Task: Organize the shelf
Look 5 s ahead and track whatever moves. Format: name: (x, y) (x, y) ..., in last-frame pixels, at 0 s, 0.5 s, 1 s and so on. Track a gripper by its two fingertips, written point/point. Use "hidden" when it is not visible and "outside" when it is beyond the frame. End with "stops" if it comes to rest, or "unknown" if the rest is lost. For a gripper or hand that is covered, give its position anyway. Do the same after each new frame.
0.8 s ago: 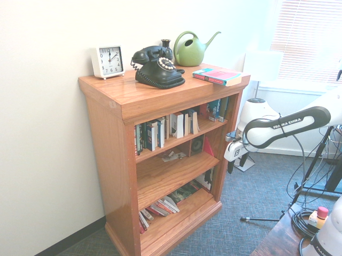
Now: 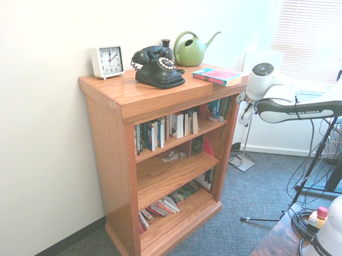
pink and teal paperback book: (217, 76) (217, 76) (217, 76) (217, 76) (217, 76) (217, 76) (215, 75) (229, 66) (245, 66) (255, 86) (250, 107)
robot gripper: (239, 123)/(246, 111) (241, 107)/(244, 90) (232, 100)/(235, 80) (223, 95)/(226, 74) (220, 90)/(223, 74) (220, 84)/(221, 76) (218, 81)/(219, 75) (233, 72)/(235, 67) (248, 71)/(251, 67) (258, 91)/(262, 87) (254, 111)/(257, 108)

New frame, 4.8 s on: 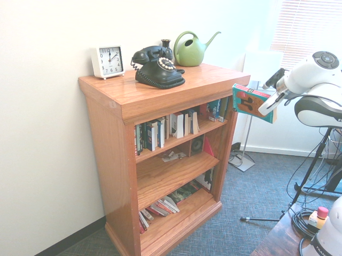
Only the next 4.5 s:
pink and teal paperback book: (254, 103) (244, 111) (233, 119) (222, 127) (213, 124) (207, 123) (204, 122) stops
robot gripper: (259, 108)/(262, 105) (247, 116)/(250, 113) (235, 124)/(239, 121) (223, 131)/(227, 129) (213, 129)/(216, 126) (206, 126)/(210, 124) (202, 124)/(206, 122) (199, 123)/(203, 120) (199, 126)/(207, 121) (200, 128)/(211, 122)

